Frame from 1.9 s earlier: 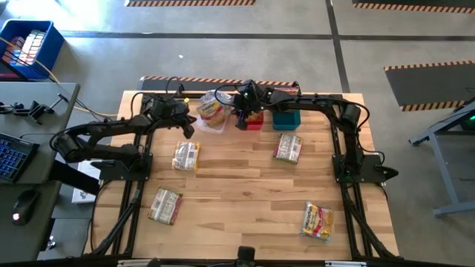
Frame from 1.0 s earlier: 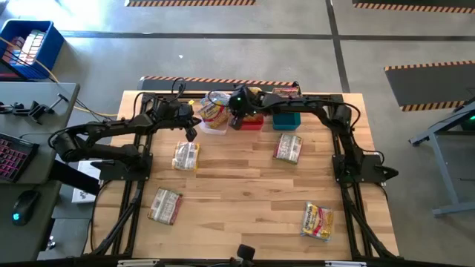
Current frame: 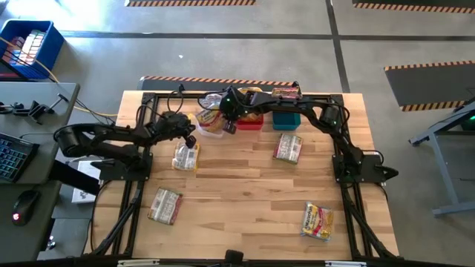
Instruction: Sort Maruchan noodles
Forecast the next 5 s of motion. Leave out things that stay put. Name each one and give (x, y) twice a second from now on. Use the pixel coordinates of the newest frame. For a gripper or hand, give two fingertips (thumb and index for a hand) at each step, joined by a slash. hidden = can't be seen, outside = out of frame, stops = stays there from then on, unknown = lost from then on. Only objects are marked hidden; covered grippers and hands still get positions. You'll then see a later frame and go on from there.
hand on the right: outside outside (237, 264)/(234, 254) (242, 265)/(240, 257) (245, 266)/(244, 259) (247, 266)/(246, 260) (249, 266)/(247, 261) (250, 266)/(249, 262) outside outside outside
robot's left gripper: (197, 127)/(197, 127) (200, 128)/(200, 128) (202, 128)/(202, 128) (199, 124)/(199, 125) (198, 117)/(200, 120) (201, 117)/(204, 122) (205, 118)/(206, 118) (207, 109)/(207, 109) (208, 109)/(208, 109) (209, 107)/(209, 107) (211, 107)/(212, 110)
robot's right gripper: (224, 118)/(224, 118) (217, 116)/(218, 106) (214, 113)/(216, 100) (221, 113)/(222, 101) (223, 112)/(224, 103) (225, 114)/(226, 105) (226, 115)/(227, 106) (228, 119)/(229, 110) (221, 120)/(221, 119) (226, 123)/(226, 123) (229, 122)/(229, 122)

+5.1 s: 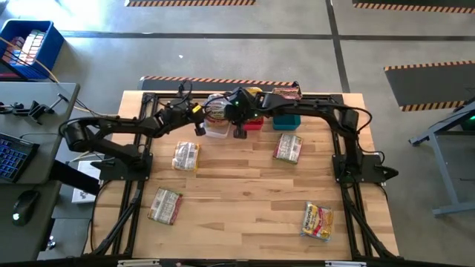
pink and green noodle packet: (288, 148) (288, 148) (288, 148) (288, 149) (287, 151) (281, 155) (266, 164) (263, 168) (263, 168) (264, 167) (266, 165)
robot's left gripper: (210, 107)/(211, 110) (209, 115)/(210, 117) (215, 130)/(215, 130) (218, 144)/(218, 146) (219, 147)/(218, 150) (220, 155)/(220, 158) (241, 170)/(240, 173) (250, 175)/(249, 182) (247, 172)/(246, 180) (254, 180)/(254, 181) (258, 178)/(258, 178)
robot's right gripper: (228, 121)/(228, 121) (226, 128)/(226, 128) (267, 152)/(267, 151) (283, 166)/(287, 155) (289, 159)/(290, 155) (277, 164)/(277, 164) (266, 174)/(266, 174) (264, 177)/(264, 177) (263, 176)/(263, 176) (265, 181)/(265, 177) (266, 184)/(270, 170)

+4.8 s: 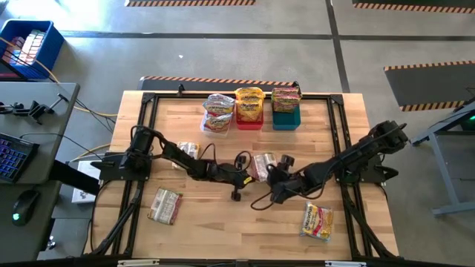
pink and green noodle packet: (265, 167) (267, 163) (266, 162) (269, 161) (269, 162) (265, 166) (265, 165) (264, 162) (264, 154) stops
robot's left gripper: (256, 180)/(256, 180) (260, 175)/(260, 175) (262, 173)/(262, 173) (251, 162)/(251, 164) (232, 159)/(232, 160) (242, 158)/(240, 167) (249, 159)/(247, 170) (256, 161)/(254, 168) (254, 154)/(253, 158) stops
robot's right gripper: (267, 182)/(270, 171) (265, 182)/(270, 168) (264, 172)/(268, 162) (269, 168)/(271, 164) (267, 166)/(268, 162) (266, 169)/(266, 164) (266, 168)/(266, 163) (266, 165)/(267, 158) (273, 154)/(281, 140) (259, 158)/(263, 142) (257, 159)/(259, 148)

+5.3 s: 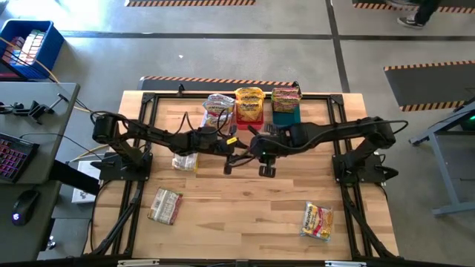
pink and green noodle packet: (262, 153) (275, 126) (285, 103) (284, 102) (283, 103) (282, 104) (281, 105) (283, 104) (284, 107) stops
hand on the right: outside outside outside (329, 264)/(327, 255) (326, 264)/(324, 255) (325, 264)/(322, 255) (324, 264)/(322, 255) (327, 264)/(326, 256) (321, 261)/(320, 251) (316, 260)/(319, 251) (311, 259)/(318, 250)
robot's left gripper: (253, 149)/(253, 155) (245, 143)/(245, 153) (242, 139)/(242, 148) (241, 133)/(242, 142) stops
robot's right gripper: (258, 155)/(259, 151) (274, 134)/(275, 130) (285, 105)/(285, 101) (288, 106)/(288, 102) (284, 107)/(284, 103) (283, 107)/(283, 104) (285, 108)/(285, 104) (289, 107)/(289, 104) (286, 110)/(286, 106) (282, 108)/(283, 100) (279, 104)/(280, 94)

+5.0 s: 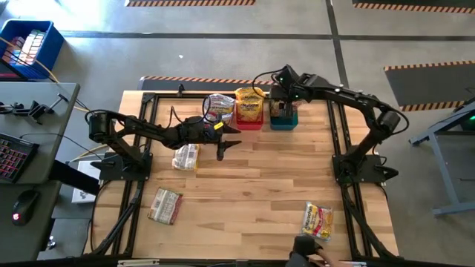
yellow noodle packet: (186, 156) (186, 156) (186, 156) (186, 156) (186, 156) (192, 158) (202, 161) (212, 165) (220, 167) (226, 168) (229, 168)
robot's left gripper: (241, 133)/(242, 142) (241, 134)/(242, 142) (241, 141)/(241, 148) (220, 151)/(221, 157) (206, 160)/(207, 166) (193, 162)/(195, 172) (193, 161)/(194, 165) (207, 170)/(207, 170) (229, 172)/(229, 172) (236, 166)/(236, 166) (238, 164)/(238, 164)
robot's right gripper: (279, 104)/(280, 94) (286, 112)/(287, 109) (280, 108)/(280, 106) (273, 104)/(273, 103) (262, 115)/(262, 115) (263, 128)/(263, 128) (261, 136)/(261, 136) (259, 152)/(259, 147) (244, 173)/(242, 160) (236, 175)/(233, 162) (233, 173)/(232, 165)

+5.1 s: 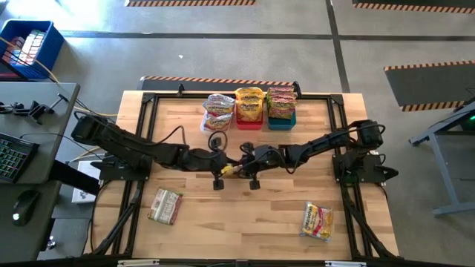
yellow noodle packet: (230, 168) (231, 168) (235, 164) (237, 162) (237, 163) (237, 163) (237, 151) (238, 151) (240, 150) stops
robot's left gripper: (239, 164)/(239, 164) (227, 167)/(227, 170) (214, 164)/(215, 171) (227, 164)/(228, 175) (231, 157)/(233, 168) (233, 166)/(233, 170) (225, 160)/(225, 160) (224, 154)/(224, 154) (231, 155)/(231, 155) stops
robot's right gripper: (233, 173)/(232, 167) (233, 170)/(233, 170) (236, 160)/(236, 160) (237, 160)/(237, 160) (237, 160)/(237, 160) (237, 160)/(237, 159) (245, 148)/(247, 139) (247, 151)/(247, 141) (246, 157)/(245, 143) (242, 159)/(242, 145) (240, 155)/(240, 149)

